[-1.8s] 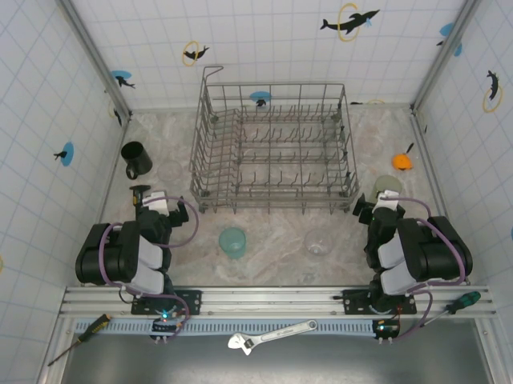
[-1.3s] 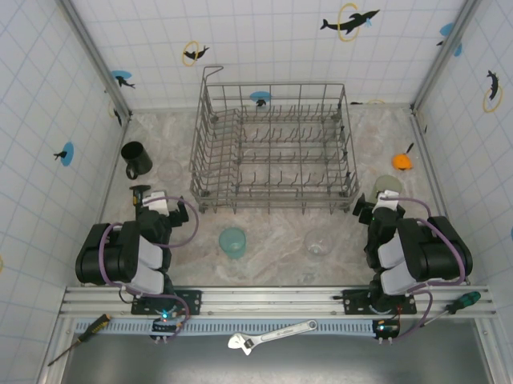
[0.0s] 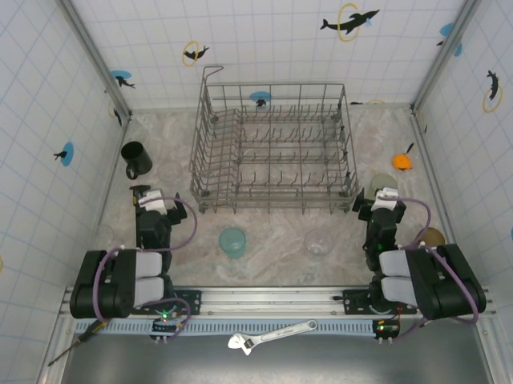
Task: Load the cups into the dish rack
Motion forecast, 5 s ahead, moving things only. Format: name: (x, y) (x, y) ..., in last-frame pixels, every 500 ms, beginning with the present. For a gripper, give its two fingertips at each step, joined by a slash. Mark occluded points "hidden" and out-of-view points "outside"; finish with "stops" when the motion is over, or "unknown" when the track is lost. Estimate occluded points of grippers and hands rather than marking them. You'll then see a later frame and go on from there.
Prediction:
teal translucent cup: (232, 242) (232, 242) (232, 242) (232, 242) (232, 242) (232, 242) (232, 242) (233, 242) (233, 240) (234, 233) (240, 221)
robot's left gripper: (150, 200)/(177, 194) (148, 200)/(174, 191) (137, 196)/(159, 178) (143, 194)/(167, 177) (162, 203)/(187, 191) (181, 213)/(206, 205) (198, 224)/(223, 223) (207, 232)/(227, 233) (214, 237)/(225, 237) (221, 235)/(221, 235) (228, 221)/(229, 221)
robot's right gripper: (364, 189)/(393, 195) (364, 193)/(394, 202) (368, 193)/(397, 205) (369, 176)/(400, 187) (360, 153)/(392, 160) (343, 150)/(375, 154) (338, 149)/(370, 152) (336, 149)/(367, 152) (335, 150)/(366, 152) (337, 158)/(368, 161) (339, 161)/(371, 164)

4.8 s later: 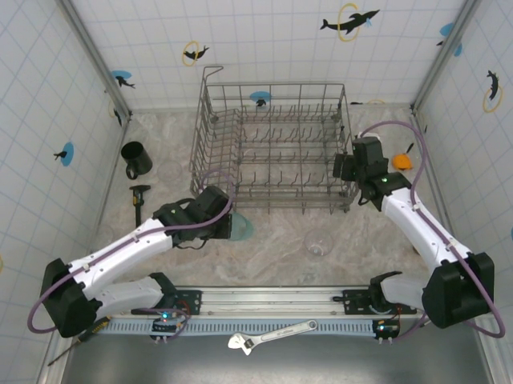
teal translucent cup: (237, 226) (244, 213) (250, 195) (256, 171) (253, 147) (255, 125) (258, 116) (261, 111) (265, 105) (265, 108) (264, 113)
robot's left gripper: (225, 226)/(226, 226) (230, 211)/(231, 211) (237, 194)/(237, 194) (243, 169)/(243, 169) (236, 143)/(237, 143) (243, 125)/(243, 124) (255, 120)/(255, 119) (256, 112)/(257, 112) (257, 109)/(258, 108) (257, 117)/(258, 117) (257, 119)/(257, 119)
robot's right gripper: (339, 160)/(371, 163) (338, 161)/(369, 164) (337, 161)/(368, 165) (337, 156)/(368, 160) (328, 150)/(357, 155) (314, 144)/(338, 152) (302, 127)/(319, 140) (287, 120)/(298, 137) (279, 113)/(286, 132) (277, 103)/(281, 124) (273, 101)/(274, 120)

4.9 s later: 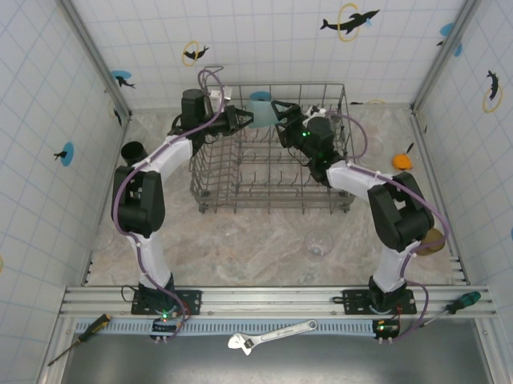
teal translucent cup: (264, 113) (263, 114) (262, 115) (273, 117) (273, 114) (262, 107) (260, 115) hidden hidden hidden (261, 134)
robot's left gripper: (257, 118)/(257, 118) (257, 120)/(257, 120) (253, 122)/(258, 118) (237, 118)/(252, 114) (209, 119)/(231, 118) (180, 131)/(204, 127) (178, 135)/(202, 130) stops
robot's right gripper: (274, 102)/(276, 122) (271, 101)/(270, 115) (272, 101)/(272, 115) (281, 101)/(285, 114) (281, 97)/(291, 107) (263, 88)/(280, 93) (252, 102)/(270, 103) (256, 101)/(274, 101) (257, 107)/(275, 107) (256, 111)/(273, 111) (253, 114)/(270, 113)

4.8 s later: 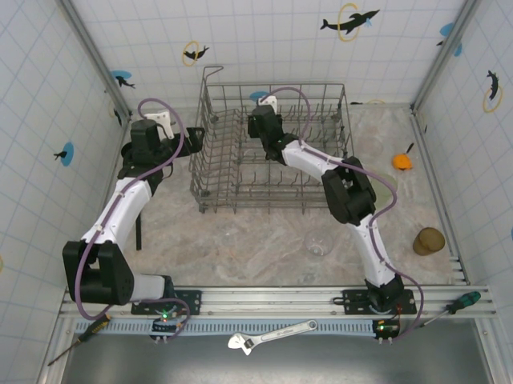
robot's left gripper: (180, 136)/(203, 130) (180, 136)/(203, 130) (180, 136)/(203, 131) (180, 136)/(204, 131) (180, 136)/(204, 131) (179, 136)/(202, 130) (168, 136)/(193, 128) (160, 143)/(186, 132) (156, 149)/(182, 138) (160, 161)/(186, 150) (158, 161)/(184, 150)
robot's right gripper: (254, 116)/(271, 116) (253, 113)/(270, 113) (252, 115)/(270, 115) (248, 123)/(268, 122) (245, 118)/(272, 117) (252, 110)/(280, 109) (267, 122)/(297, 121) (296, 143)/(327, 144) (342, 148)/(373, 155) (364, 170)/(387, 177) (366, 182)/(380, 187)

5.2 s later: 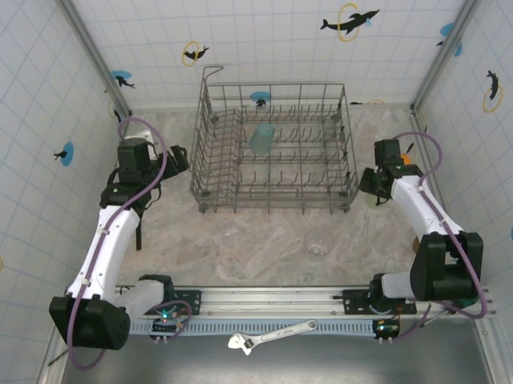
pale green tumbler: (382, 191) (383, 188) hidden hidden hidden (323, 126) (309, 122) (299, 117) (292, 111) (288, 110) (287, 110)
robot's left gripper: (158, 161)/(184, 151) (158, 162)/(184, 152) (156, 163)/(183, 152) (157, 154)/(184, 144) (170, 145)/(194, 134) (199, 124)/(221, 115) (220, 115)/(241, 105) (246, 112)/(260, 98) (258, 106)/(269, 91) (272, 110)/(282, 95) (274, 104)/(280, 93)
robot's right gripper: (366, 184)/(378, 188) (371, 184)/(372, 185) (377, 172)/(378, 172) (369, 132)/(370, 132) (335, 129)/(336, 130) (321, 124)/(321, 124) (312, 116)/(312, 117) (304, 115)/(304, 115) (301, 109)/(301, 109) stops

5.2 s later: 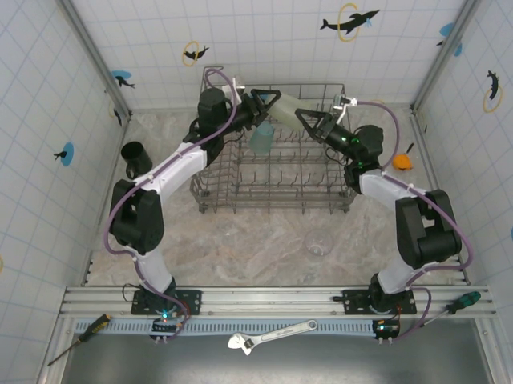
pale green tumbler: (287, 110) (292, 103) (292, 97) (294, 110) (292, 117) (289, 121) (287, 124) (286, 128) (287, 133) (288, 136) (289, 138)
robot's left gripper: (275, 105)/(280, 95) (276, 96)/(284, 88) (275, 84)/(288, 79) (280, 94)/(296, 94) (281, 98)/(297, 101) (284, 104)/(300, 109) (282, 105)/(298, 111) (281, 108)/(297, 114) (282, 113)/(298, 119) (283, 116)/(298, 123) (283, 118)/(299, 125)
robot's right gripper: (297, 110)/(297, 111) (309, 111)/(316, 119) (322, 133)/(340, 141) (330, 151)/(352, 158) (331, 156)/(353, 164) stops

